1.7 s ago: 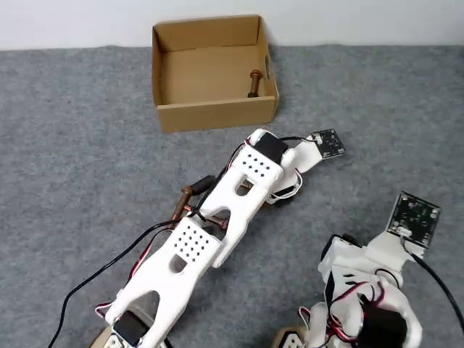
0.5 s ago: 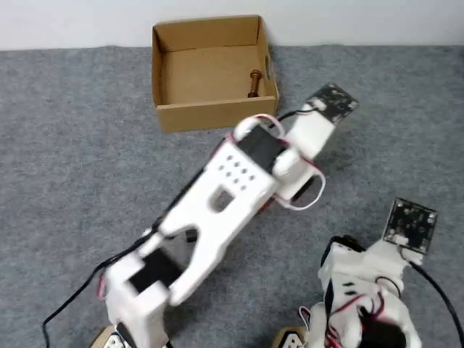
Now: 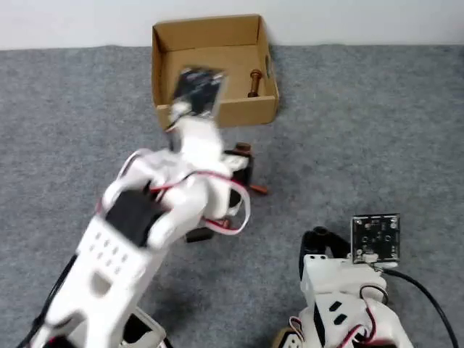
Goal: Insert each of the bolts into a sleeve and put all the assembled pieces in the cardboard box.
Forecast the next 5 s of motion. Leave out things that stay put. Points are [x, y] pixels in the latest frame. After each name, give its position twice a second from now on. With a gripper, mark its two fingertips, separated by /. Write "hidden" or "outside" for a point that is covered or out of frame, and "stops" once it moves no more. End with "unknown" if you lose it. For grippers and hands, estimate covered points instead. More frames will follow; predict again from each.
copper bolt: [240, 163] [230, 168] [228, 175] [232, 180] [236, 187] [243, 211] [264, 210] [267, 173] [244, 90] [233, 80] [227, 75]
black sleeve: [320, 236] [275, 235] [253, 229] [251, 224] [251, 223] [248, 225] [265, 216] [267, 175] [244, 92] [233, 80] [226, 72]
left gripper: [235, 154]/[248, 156] [219, 154]/[233, 158] [214, 159]/[229, 162] [217, 165]/[232, 168] [220, 174]/[236, 178] [230, 196]/[252, 212] [198, 199]/[235, 213] [152, 208]/[160, 210] [134, 207]/[140, 207] stops
right gripper: [308, 234]/[328, 235] [264, 235]/[283, 230] [243, 230]/[261, 221] [240, 224]/[258, 212] [239, 223]/[258, 210] [239, 223]/[258, 210] [255, 210]/[275, 203] [255, 172]/[277, 168] [232, 92]/[251, 89] [222, 80]/[240, 76] [219, 80]/[235, 76]

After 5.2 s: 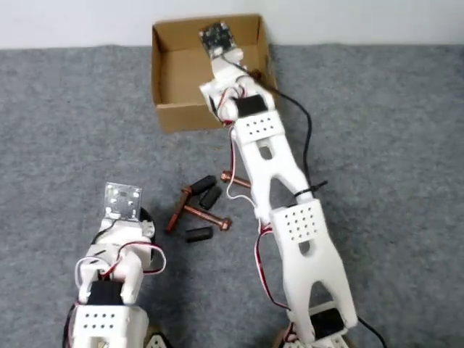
black sleeve: [210, 197] [210, 197] [210, 197] [210, 197] [210, 197] [210, 198] [211, 199] hidden hidden hidden [378, 234]
left gripper: [136, 209]/[142, 210] [124, 208]/[131, 208] [120, 207]/[126, 208] [120, 207]/[126, 208] [120, 207]/[126, 208] [120, 207]/[126, 208] [120, 207]/[126, 208] [122, 206]/[129, 206] [133, 199]/[142, 201] [149, 197]/[161, 199] [169, 197]/[183, 201]
right gripper: [222, 89]/[237, 84] [221, 99]/[243, 93] [215, 126]/[237, 121] [206, 167]/[226, 163] [200, 198]/[220, 196] [202, 201]/[220, 201] [207, 198]/[221, 198] [232, 189]/[248, 190] [302, 206]/[319, 208] [338, 219]/[358, 225] [359, 232]/[381, 241]

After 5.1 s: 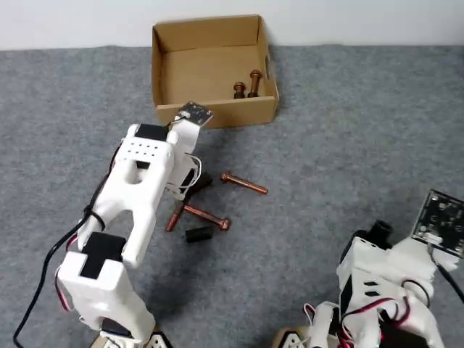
copper bolt: [179, 208] [179, 208] [179, 208] [171, 203] [165, 203] [164, 196] [165, 186] [169, 184] [178, 193] [183, 199] [198, 208]
black sleeve: [378, 234] [378, 234] [378, 234] [369, 231] [345, 228] [302, 225] [254, 224] [223, 222] [213, 219] [211, 217] [208, 216]
left gripper: [172, 196]/[186, 201] [173, 196]/[188, 200] [174, 196]/[189, 200] [172, 187]/[182, 192] [164, 184]/[174, 186] [156, 180]/[169, 181] [148, 176]/[165, 174] [148, 177]/[166, 173] [158, 184]/[175, 180] [163, 191]/[181, 186] [181, 199]/[199, 198]
right gripper: [362, 233]/[384, 243] [362, 233]/[384, 243] [362, 233]/[384, 243] [352, 232]/[376, 240] [329, 231]/[354, 237] [288, 230]/[310, 228] [244, 228]/[261, 219] [213, 226]/[228, 212] [203, 223]/[219, 207] [202, 220]/[217, 203] [200, 217]/[214, 201]

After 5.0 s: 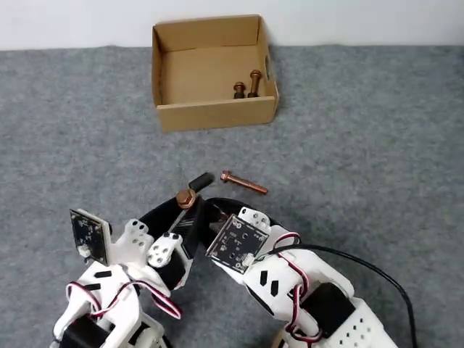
copper bolt: [198, 208] [207, 216] [250, 154] [250, 80] [231, 59] hidden hidden [239, 76] stops
black sleeve: [208, 216] [208, 216] [250, 156] [250, 81] [230, 58] hidden hidden [239, 76] stops
left gripper: [181, 199]/[199, 198] [167, 205]/[204, 213] [140, 198]/[147, 199] [139, 204]/[145, 204] [137, 207]/[143, 207] [133, 206]/[139, 207] [114, 205]/[120, 205] [94, 204]/[101, 204] [86, 204]/[93, 203] stops
right gripper: [200, 217]/[214, 201] [201, 219]/[214, 202] [240, 162]/[260, 156] [238, 90]/[258, 85] [224, 71]/[240, 66] [228, 85]/[246, 78] [216, 100]/[231, 92] [203, 114]/[217, 105] [189, 185]/[201, 172] [193, 236]/[203, 220] [203, 237]/[211, 221]

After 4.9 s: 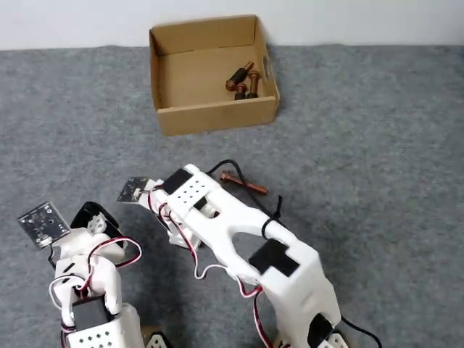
black sleeve: hidden hidden hidden hidden [335, 214] [337, 237] [341, 236] stops
left gripper: [86, 204]/[93, 203] [94, 203]/[101, 202] [103, 201]/[109, 201] [111, 200]/[117, 199] [134, 199]/[141, 200] [172, 197]/[179, 201] [205, 205]/[210, 213] [210, 206]/[213, 223] [213, 203]/[215, 222] [216, 205]/[220, 218] [215, 201]/[222, 209]
right gripper: [195, 242]/[202, 225] [236, 216]/[246, 205] [277, 190]/[291, 186] [318, 164]/[335, 166] [321, 216]/[343, 218] [323, 238]/[344, 242] [327, 236]/[348, 242] stops

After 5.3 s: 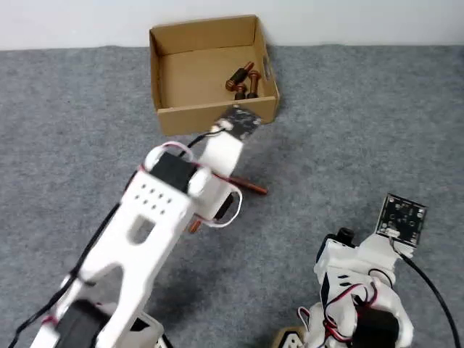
copper bolt: [206, 210] [175, 181] [143, 185] [168, 199] [194, 212] [203, 221] [221, 241] [251, 229] [274, 211] [259, 153] [237, 87]
black sleeve: [344, 237] [316, 235] [253, 237] [227, 238] [224, 239] [224, 237] [223, 244] [252, 233] [274, 216] [270, 190] hidden
left gripper: [208, 196]/[217, 203] [169, 177]/[183, 178] [132, 183]/[149, 179] [155, 195]/[175, 192] [181, 206]/[201, 206] [190, 216]/[210, 217] [202, 234]/[232, 248] [168, 213]/[185, 220] [142, 201]/[149, 202] [145, 217]/[152, 217] [145, 215]/[152, 215]
right gripper: [331, 236]/[351, 244] [303, 236]/[325, 239] [243, 242]/[262, 231] [217, 245]/[233, 228] [214, 245]/[229, 228] [213, 243]/[229, 226] [213, 244]/[230, 227] [241, 233]/[260, 222] [262, 216]/[282, 210] [247, 158]/[267, 152] [228, 91]/[245, 86]

